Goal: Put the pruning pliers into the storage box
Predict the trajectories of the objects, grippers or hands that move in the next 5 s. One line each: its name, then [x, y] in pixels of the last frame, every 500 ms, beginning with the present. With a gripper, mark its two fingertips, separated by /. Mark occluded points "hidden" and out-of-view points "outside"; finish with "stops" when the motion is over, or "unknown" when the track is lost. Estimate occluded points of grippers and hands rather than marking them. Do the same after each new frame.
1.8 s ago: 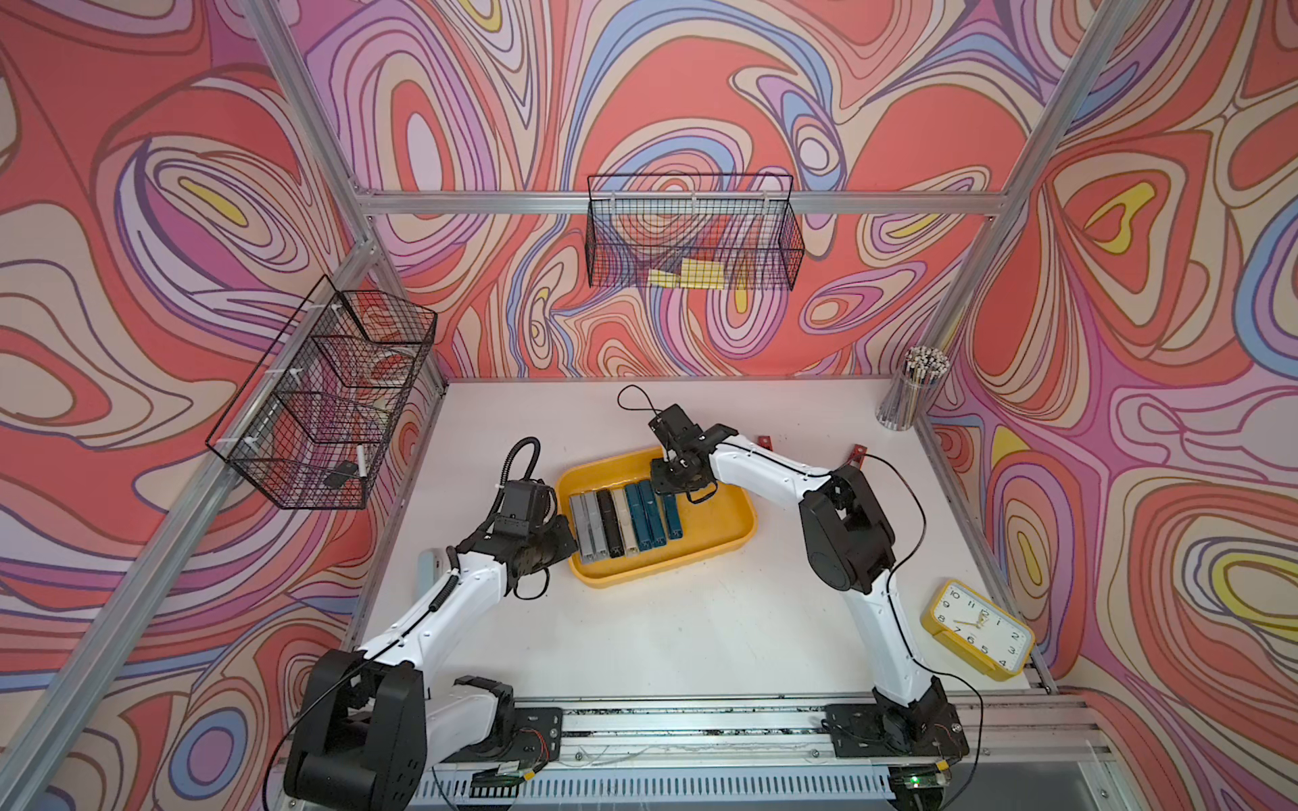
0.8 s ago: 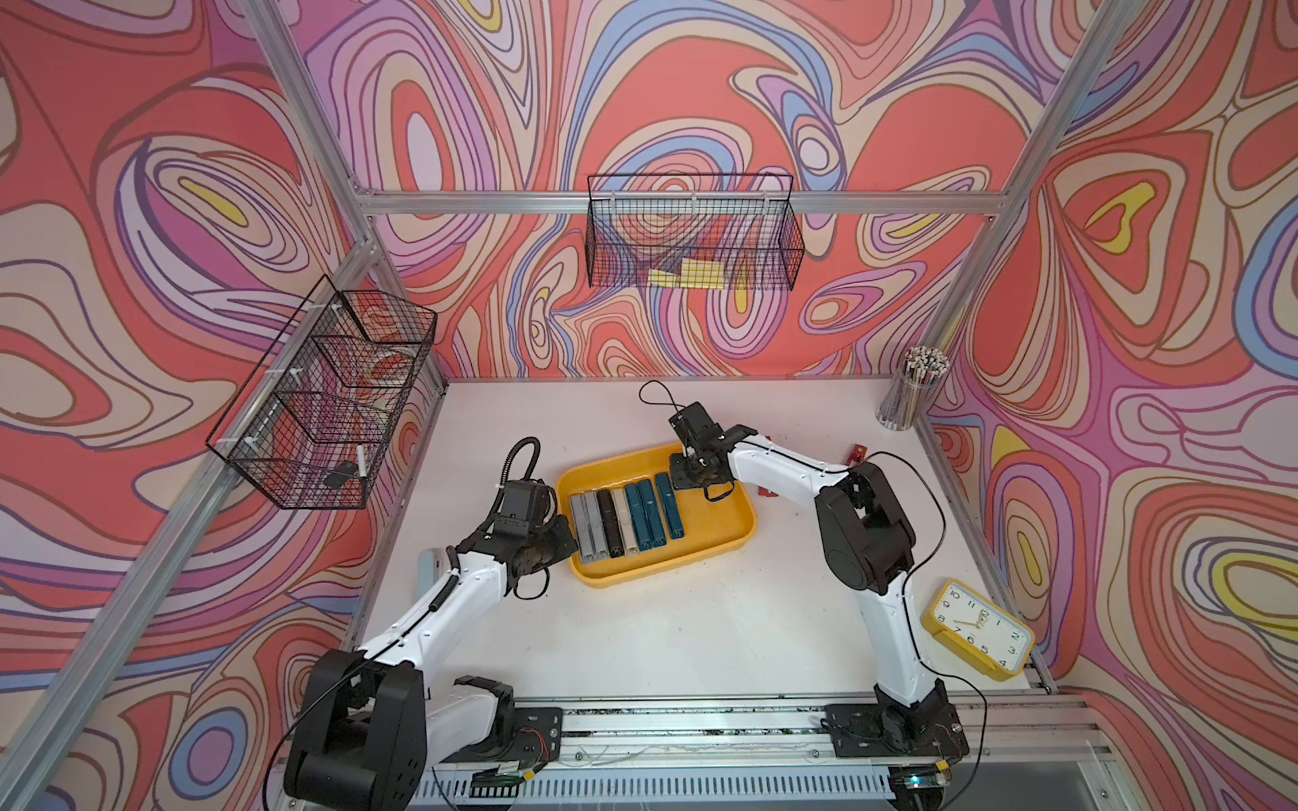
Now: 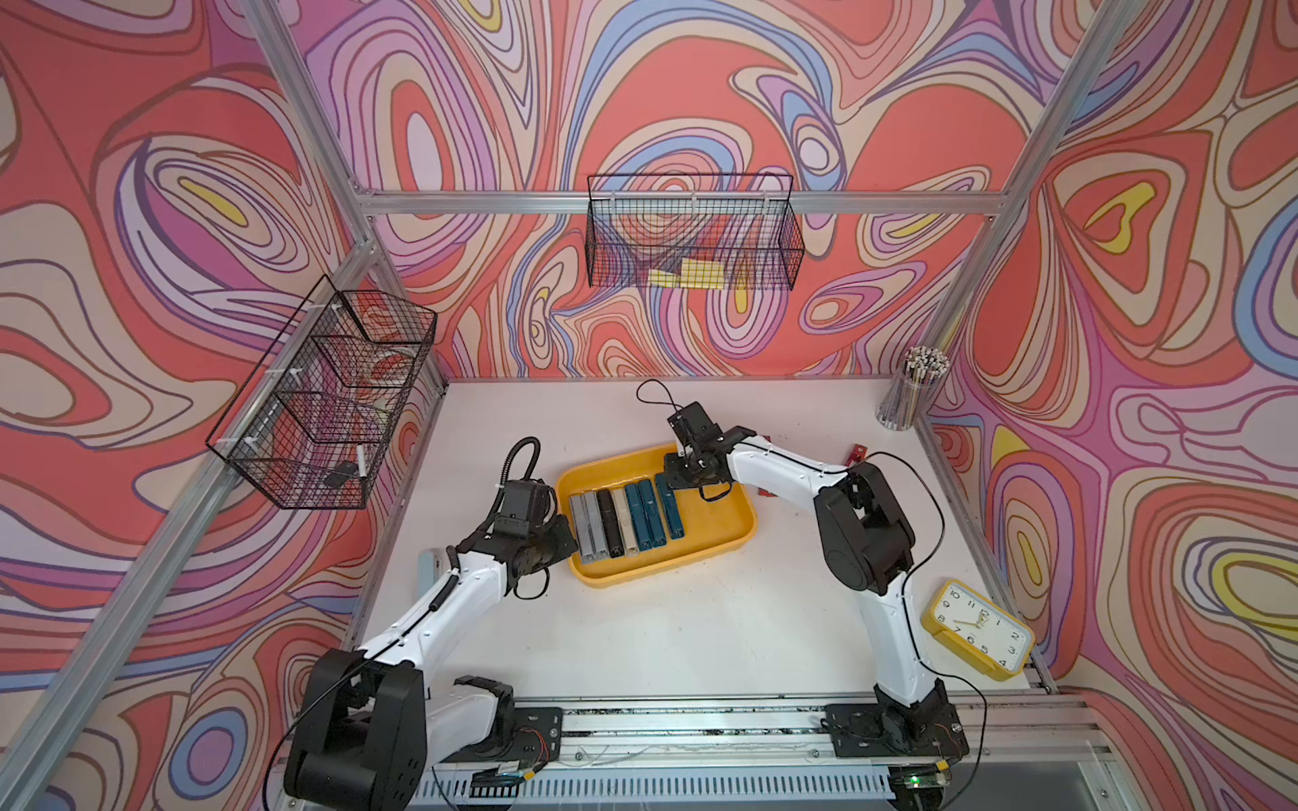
robot's right gripper: [675, 477]/[676, 476] [674, 479]/[675, 479] [672, 485]/[673, 485] [668, 487]/[670, 487] [672, 489]/[674, 489] [677, 477]/[680, 477] [684, 478]/[699, 476] [721, 489]/[749, 487] [796, 494]/[829, 499] [853, 513]/[888, 527] [866, 528]/[902, 545]

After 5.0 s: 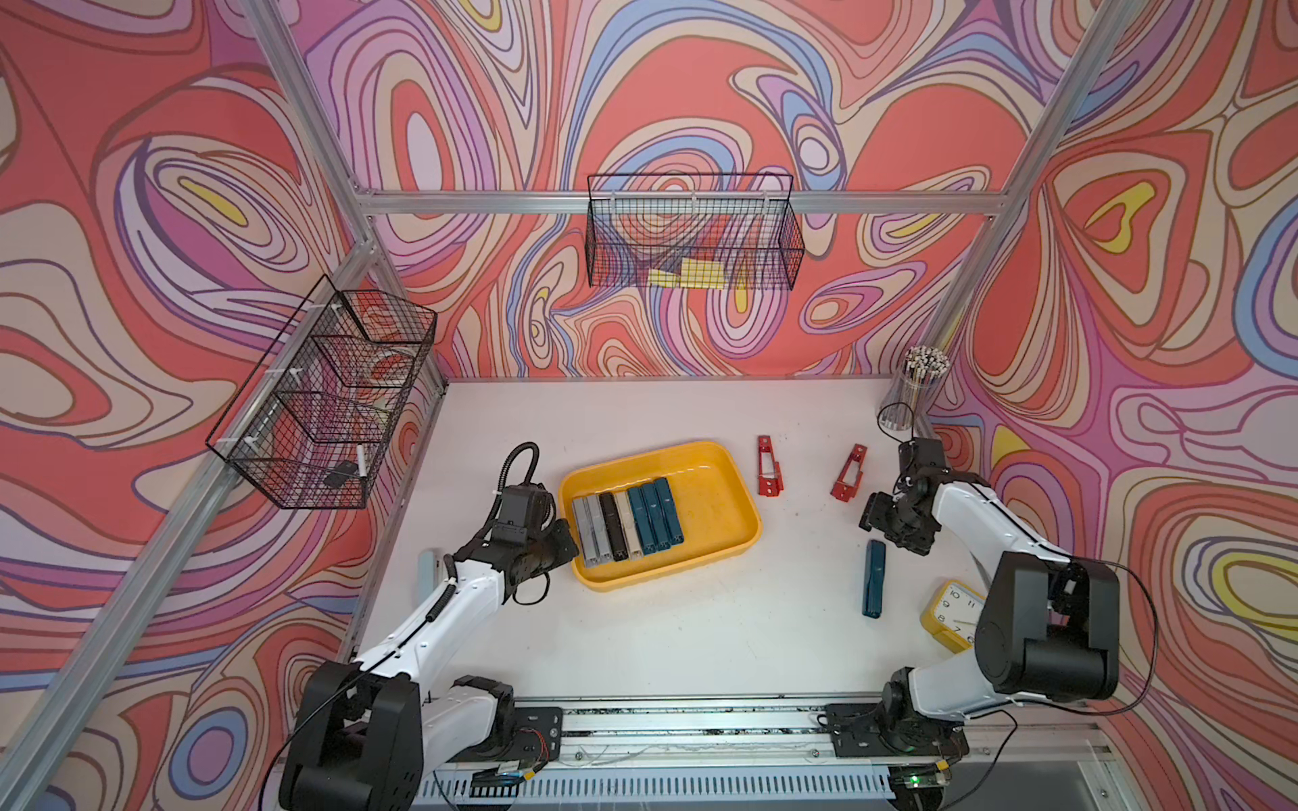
teal pruning pliers: [874, 578] [874, 578] [874, 578] [869, 578] [863, 573] [854, 565] [842, 558] stops
robot's right gripper: [866, 527]/[902, 543] [863, 532]/[891, 546] [861, 539]/[883, 550] [861, 540]/[878, 549] [860, 538]/[874, 545] [849, 531]/[862, 538] [836, 524]/[849, 530] [833, 523]/[849, 530] [830, 521]/[848, 528] [832, 532]/[850, 538] [831, 535]/[846, 540]

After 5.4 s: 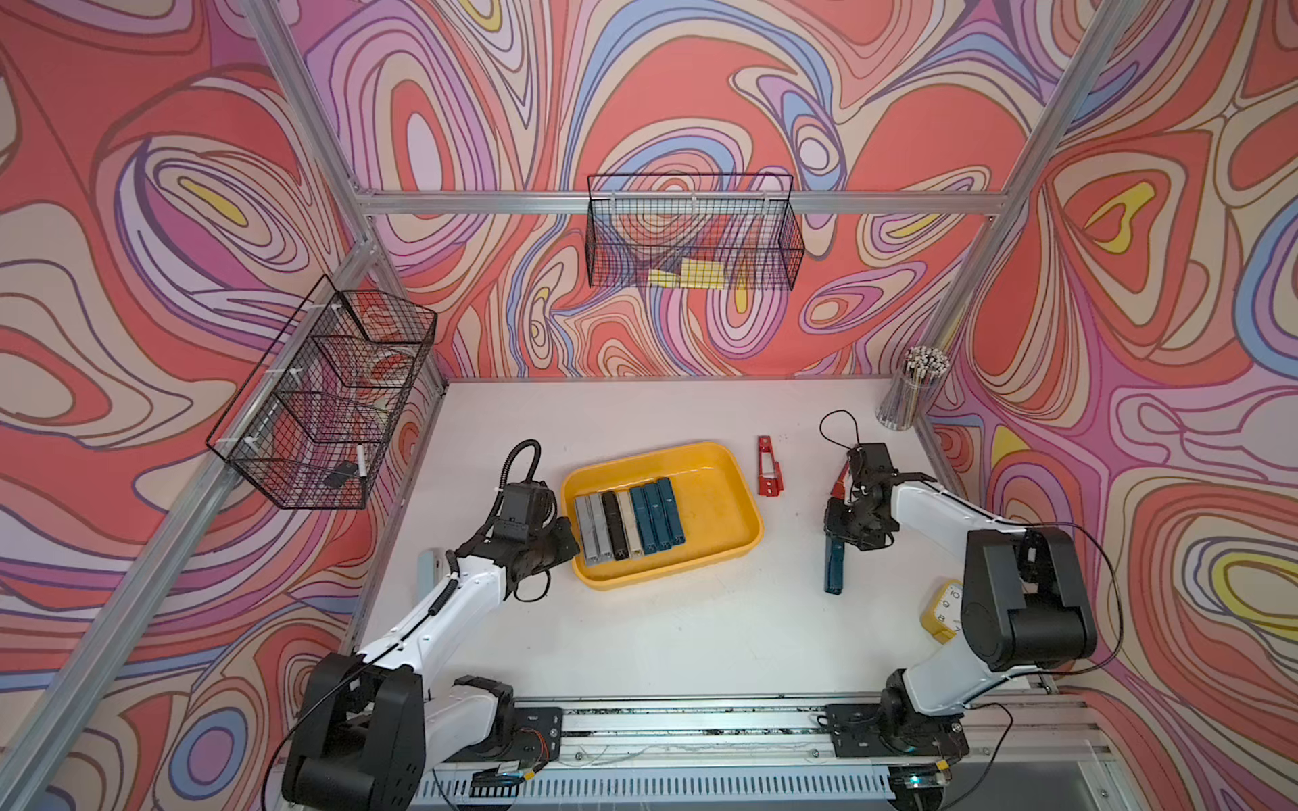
teal pruning pliers: [836, 554] [822, 539] [809, 524] [790, 511] [756, 501] [733, 495] [717, 499] [704, 505] [695, 506] stops
robot's right gripper: [828, 534]/[842, 538] [824, 528]/[838, 532] [806, 505]/[820, 508] [785, 487]/[798, 490] [748, 478]/[761, 479] [723, 471]/[735, 471] [708, 477]/[720, 477] [691, 483]/[703, 482] [680, 485]/[692, 484] stops

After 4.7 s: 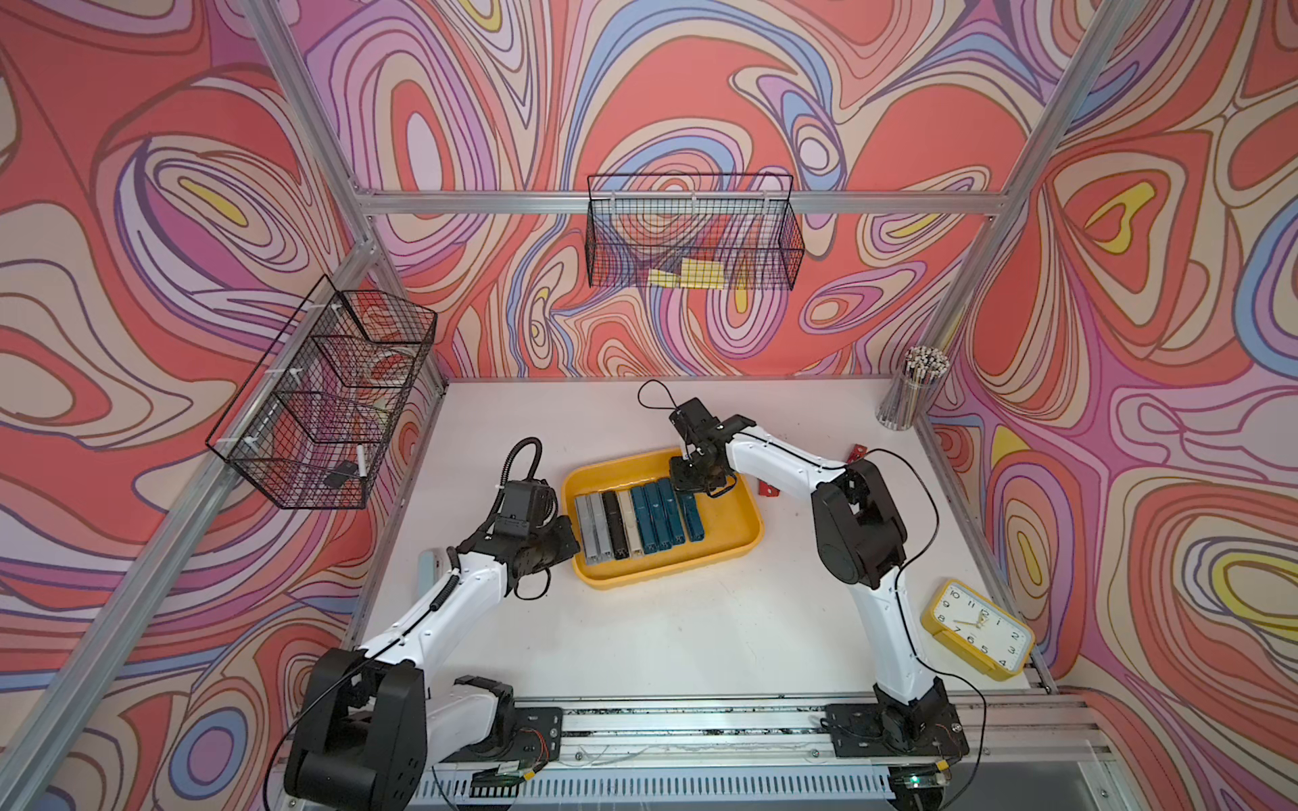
robot's right gripper: [677, 488]/[689, 487] [672, 491]/[694, 489] [673, 491]/[696, 488] [677, 479]/[699, 476] [693, 481]/[701, 480] [694, 489]/[701, 488] [690, 489]/[697, 488] [688, 491]/[695, 490] [690, 494]/[697, 493] [696, 493]/[704, 492] [709, 472]/[719, 471]

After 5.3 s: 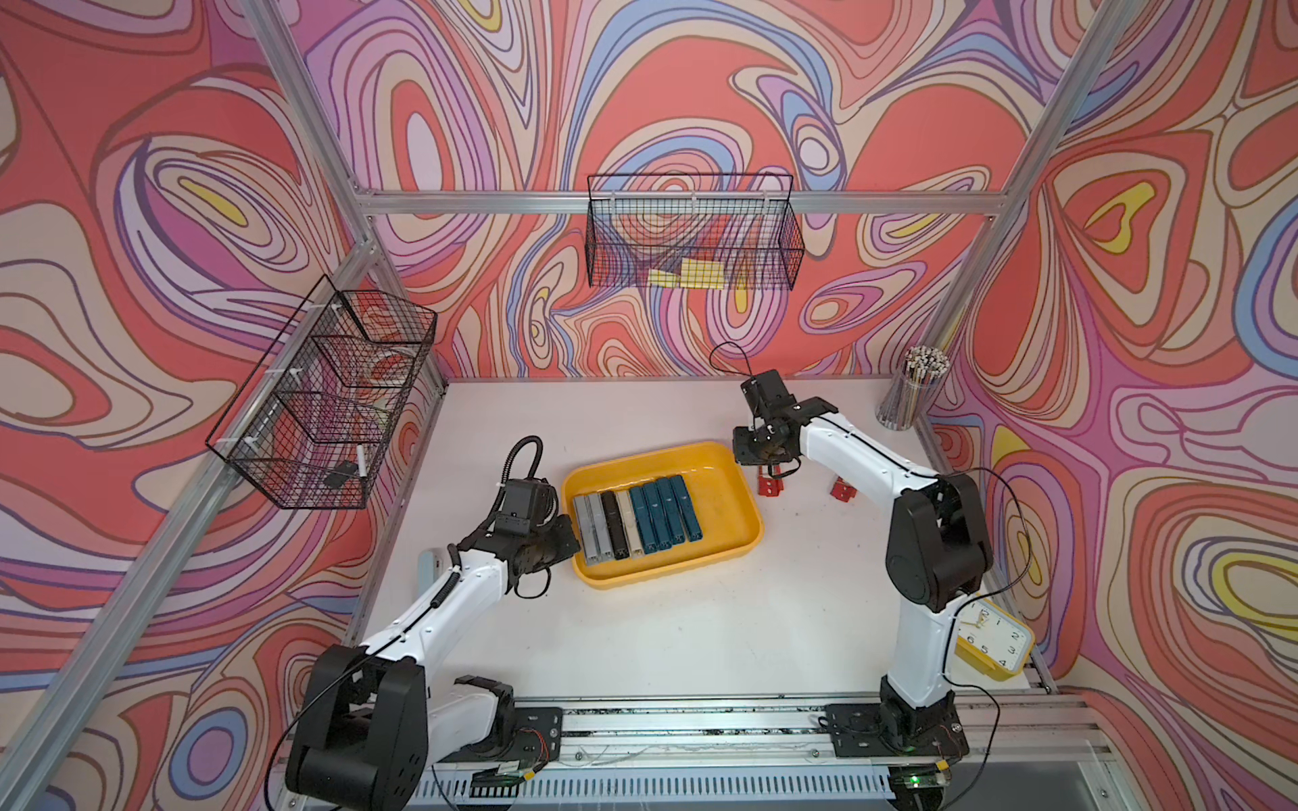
robot's right gripper: [740, 455]/[752, 454] [768, 448]/[780, 448] [771, 451]/[782, 451] [763, 458]/[772, 460] [755, 462]/[764, 463] [755, 464]/[762, 464] [758, 462]/[759, 462] [762, 467]/[763, 467] [764, 473]/[765, 473] [757, 463]/[758, 463] [741, 462]/[742, 462]

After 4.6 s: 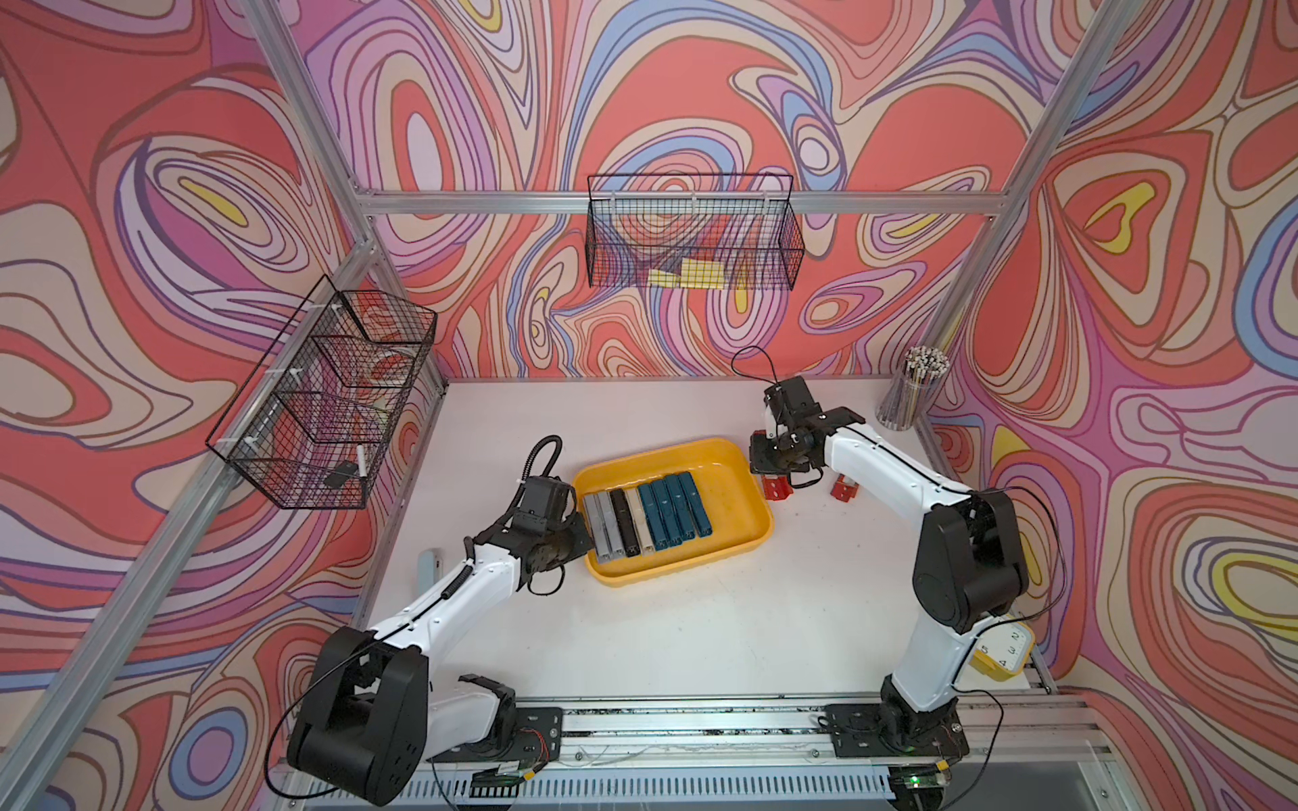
red pruning pliers: [771, 466] [746, 466] [736, 474] [734, 482] [732, 489] [732, 494] stops
robot's left gripper: [582, 540]/[586, 538] [594, 536]/[598, 534] [595, 535]/[599, 533] [594, 535]/[599, 533] [589, 540]/[602, 535] [588, 527]/[608, 520] [593, 526]/[634, 515] [614, 521]/[650, 511] stops
robot's right gripper: [759, 463]/[760, 463] [735, 463]/[736, 463] [724, 471]/[725, 471] [721, 477]/[722, 477] [720, 486]/[721, 486] [720, 491]/[721, 491] [719, 500]/[720, 500] [718, 499]/[719, 499] [717, 498]/[720, 498] [716, 499]/[722, 498] [724, 481]/[729, 481]

